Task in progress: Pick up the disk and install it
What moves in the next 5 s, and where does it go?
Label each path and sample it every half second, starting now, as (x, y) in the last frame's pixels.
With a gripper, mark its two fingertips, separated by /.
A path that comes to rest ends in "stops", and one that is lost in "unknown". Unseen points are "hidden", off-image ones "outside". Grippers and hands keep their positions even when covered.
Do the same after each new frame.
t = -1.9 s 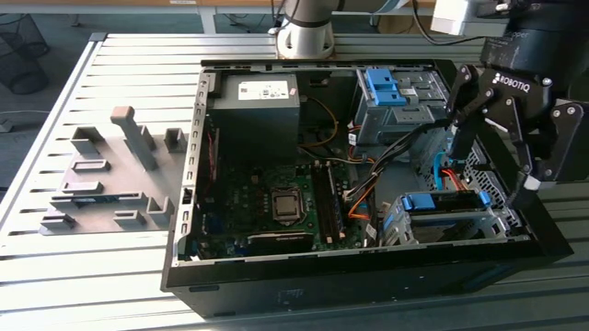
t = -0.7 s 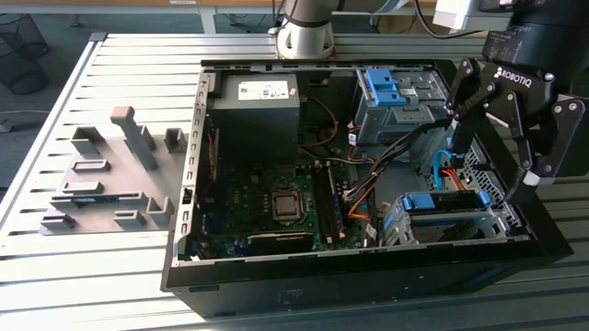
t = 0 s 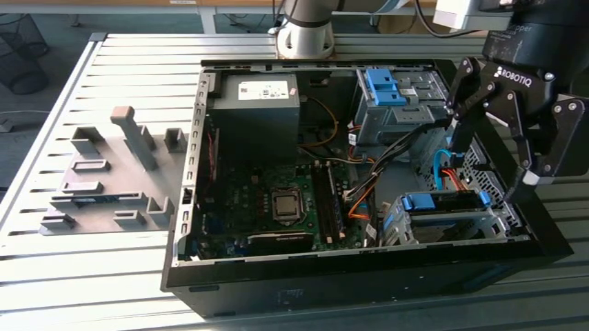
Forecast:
gripper: (461, 151)/(513, 194) (461, 151)/(513, 194) (461, 151)/(513, 194) (461, 151)/(512, 194) (462, 154)/(509, 194) (464, 160)/(503, 193) (464, 160)/(502, 193) (465, 161)/(498, 190) (462, 157)/(494, 185) (459, 153)/(490, 181) (455, 149)/(485, 176)

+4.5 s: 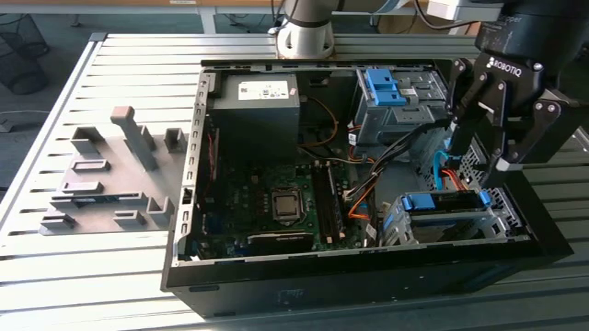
gripper: (459, 153)/(490, 181) (455, 149)/(485, 176) (453, 150)/(482, 177) (454, 156)/(475, 176) (453, 155)/(474, 175) (453, 155)/(468, 171) (453, 156)/(465, 168) (453, 157)/(464, 168) (455, 160)/(461, 166) (456, 162)/(459, 165) (454, 160)/(457, 163)

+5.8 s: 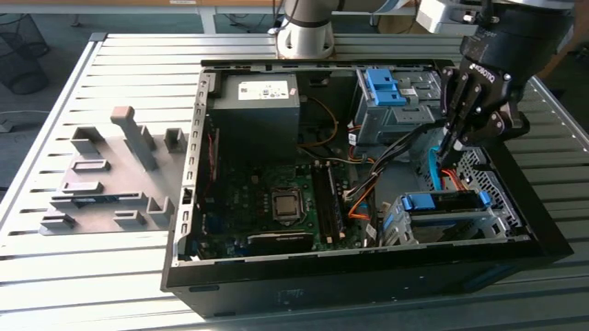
gripper: (448, 155)/(450, 158) (452, 166)/(454, 169) (452, 169)/(454, 172) (452, 173)/(454, 176) (450, 174)/(452, 177) (447, 168)/(449, 172) (449, 174)/(451, 178) (450, 176)/(452, 180) (451, 179)/(453, 183) (451, 181)/(452, 185) (452, 184)/(454, 187)

